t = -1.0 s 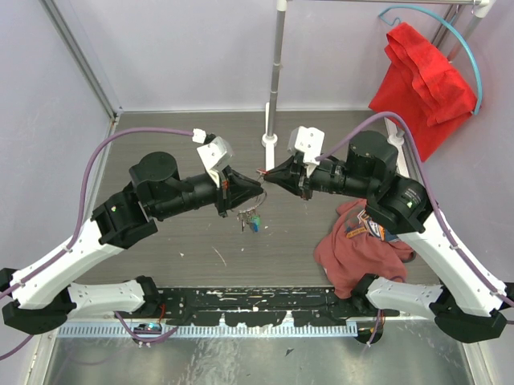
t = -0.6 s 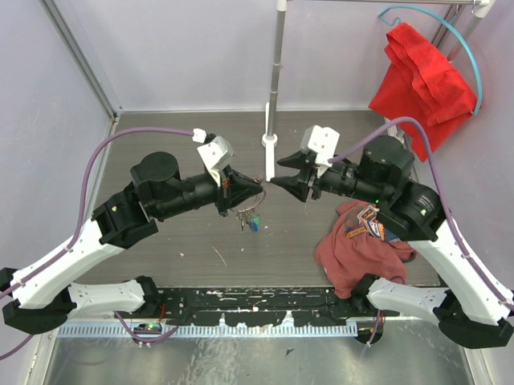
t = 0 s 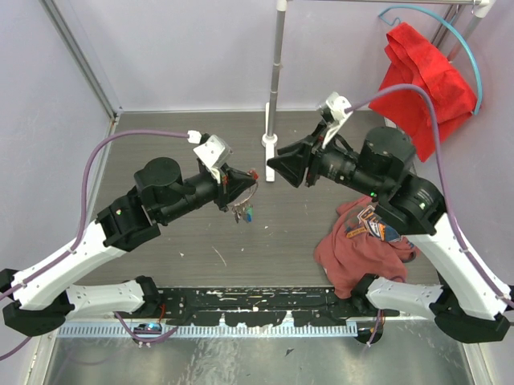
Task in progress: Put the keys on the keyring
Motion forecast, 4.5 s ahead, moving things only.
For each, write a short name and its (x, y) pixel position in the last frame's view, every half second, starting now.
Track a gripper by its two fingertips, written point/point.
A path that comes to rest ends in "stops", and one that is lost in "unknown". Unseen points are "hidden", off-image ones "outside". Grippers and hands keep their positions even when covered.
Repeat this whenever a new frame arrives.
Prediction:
keyring with keys: (245, 199) (245, 197) (246, 197) (249, 197) (264, 199) (288, 224) (274, 228) (264, 231) stops
red-tagged key: (253, 174) (251, 169) (250, 170) (252, 172) (268, 188) (285, 212) (266, 218) (247, 218) (244, 219) (242, 220)
robot's left gripper: (254, 178)/(254, 178) (253, 174)/(253, 174) (254, 175)/(254, 175) (253, 174)/(255, 176) (238, 172)/(250, 185) (212, 157)/(228, 164) (184, 159)/(202, 165) (181, 165)/(200, 170) (170, 168)/(200, 172) (142, 194)/(173, 195)
robot's right gripper: (269, 160)/(278, 151) (255, 160)/(261, 157) (251, 164)/(256, 161) (250, 163)/(250, 163) (268, 163)/(268, 163) (289, 188)/(289, 188) (267, 210)/(267, 210) (238, 203)/(249, 196) (258, 179)/(285, 166) (321, 180)/(354, 169)

